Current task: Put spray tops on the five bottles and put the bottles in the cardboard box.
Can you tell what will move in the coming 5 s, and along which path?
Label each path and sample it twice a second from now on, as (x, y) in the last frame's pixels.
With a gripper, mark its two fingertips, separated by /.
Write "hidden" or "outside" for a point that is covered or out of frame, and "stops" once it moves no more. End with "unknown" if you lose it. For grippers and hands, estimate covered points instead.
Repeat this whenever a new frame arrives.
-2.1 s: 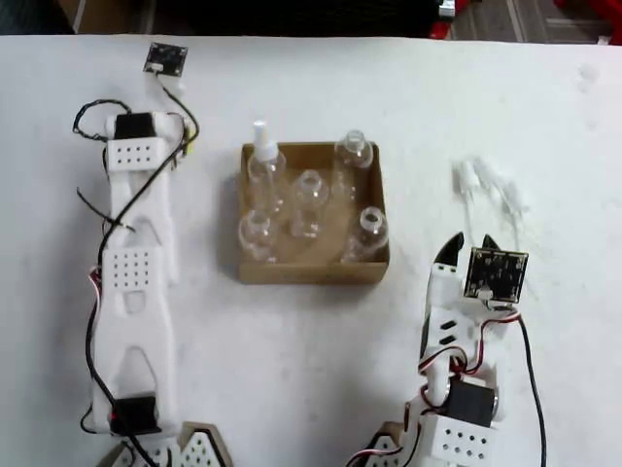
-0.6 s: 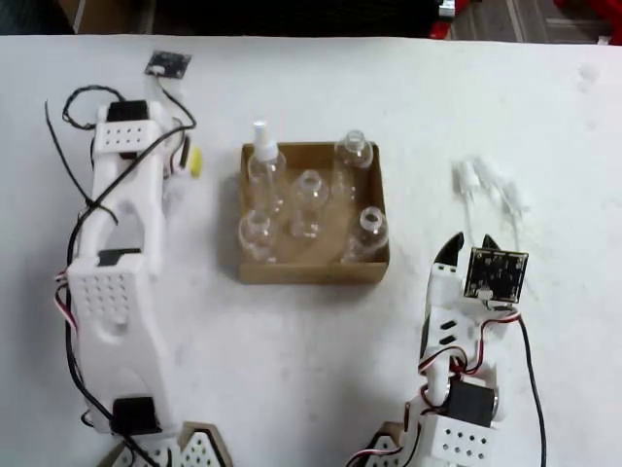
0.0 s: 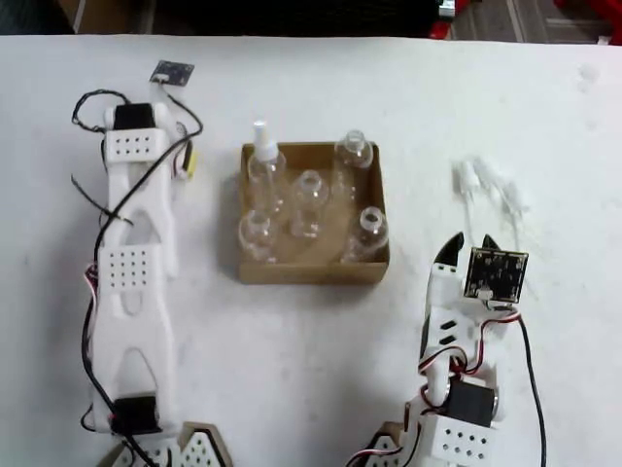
white spray top: hidden hidden hidden (152, 115) (181, 121) (217, 129) (230, 132) (236, 135) stops
left gripper: (163, 182)/(189, 179) (165, 161)/(183, 160) (154, 148)/(174, 147) (142, 134)/(165, 134) (167, 118)/(191, 119) (201, 102)/(226, 104) (216, 103)/(243, 107) (222, 108)/(249, 112) (225, 112)/(251, 116) stops

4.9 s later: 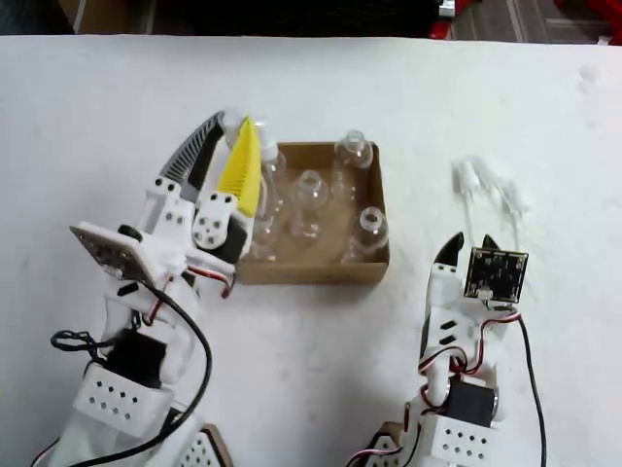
white spray top: (238, 138) (239, 145) (244, 164) (248, 189) (248, 193) (253, 201) (256, 208) (256, 208) stops
left gripper: (224, 111)/(249, 116) (226, 119)/(252, 123) (234, 138)/(259, 143) (239, 170)/(262, 172) (237, 176)/(261, 178) (244, 183)/(269, 185) (247, 186)/(273, 189) (245, 185)/(271, 188) (194, 188)/(222, 185) (77, 191)/(99, 176) (74, 191)/(96, 176)

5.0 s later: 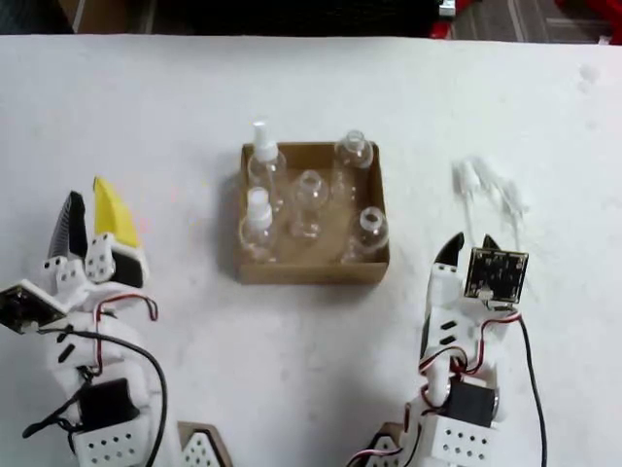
left gripper: (74, 191)/(96, 176) (75, 191)/(98, 176) (75, 191)/(98, 176) (75, 191)/(98, 176) (76, 191)/(99, 177) (77, 192)/(99, 178) (77, 192)/(99, 178) (77, 192)/(99, 178) (77, 192)/(99, 178) (77, 192)/(99, 178) (87, 190)/(110, 178)

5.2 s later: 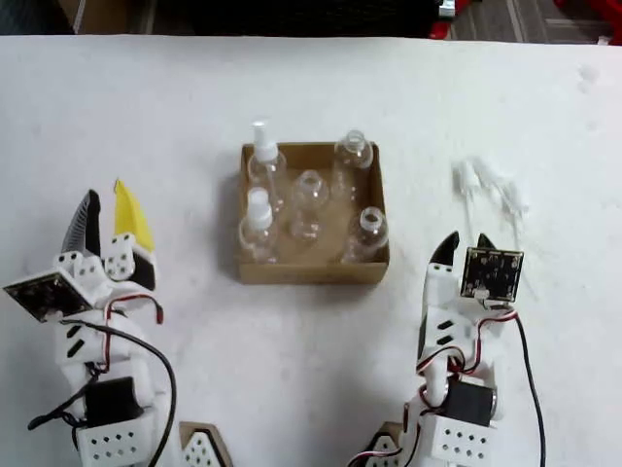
left gripper: (93, 189)/(118, 178) (92, 189)/(103, 185) (91, 189)/(97, 188) (91, 189)/(97, 188) (113, 192)/(120, 191) stops
right gripper: (457, 232)/(481, 233) (455, 233)/(480, 235) (455, 233)/(480, 235) (466, 235)/(490, 238) (460, 215)/(484, 216) (457, 194)/(482, 197) (455, 173)/(480, 177) (459, 181)/(483, 183) (459, 183)/(479, 185) (456, 185)/(472, 188) (463, 159)/(481, 162)

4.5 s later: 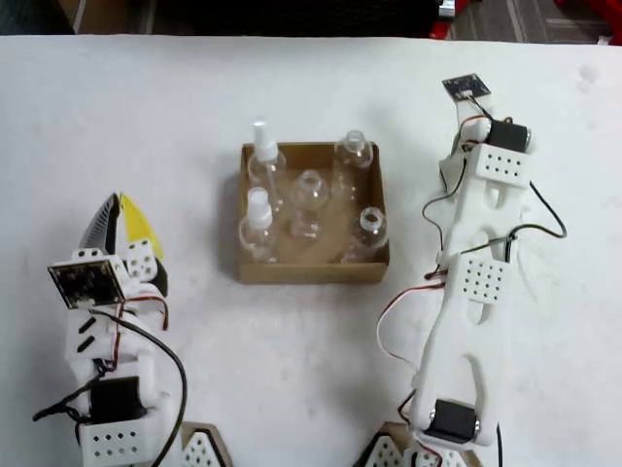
white spray top: hidden hidden hidden (391, 121) (331, 90) (311, 78) (302, 89) (302, 108) (304, 132) (311, 155) (320, 157)
right gripper: (456, 185)/(472, 188) (463, 159)/(481, 162) (455, 137)/(475, 137) (390, 128)/(413, 118) (316, 83)/(342, 68) (293, 65)/(320, 54) (284, 74)/(309, 64) (285, 93)/(308, 83) (288, 119)/(311, 111) (296, 141)/(317, 133) (306, 143)/(328, 136)

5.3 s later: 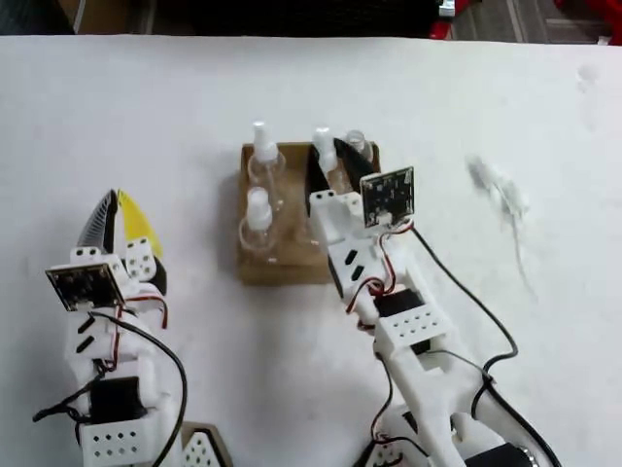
white spray top: (326, 159) (326, 168) (326, 178) (325, 182) stops
right gripper: (312, 144)/(334, 138) (310, 148)/(334, 141) (308, 153)/(333, 145) (323, 144)/(343, 136) (349, 127)/(362, 121) (364, 116)/(370, 110) (339, 126)/(345, 121) (327, 133)/(333, 128) (340, 130)/(347, 125) (424, 100)/(433, 95) (462, 119)/(473, 118)

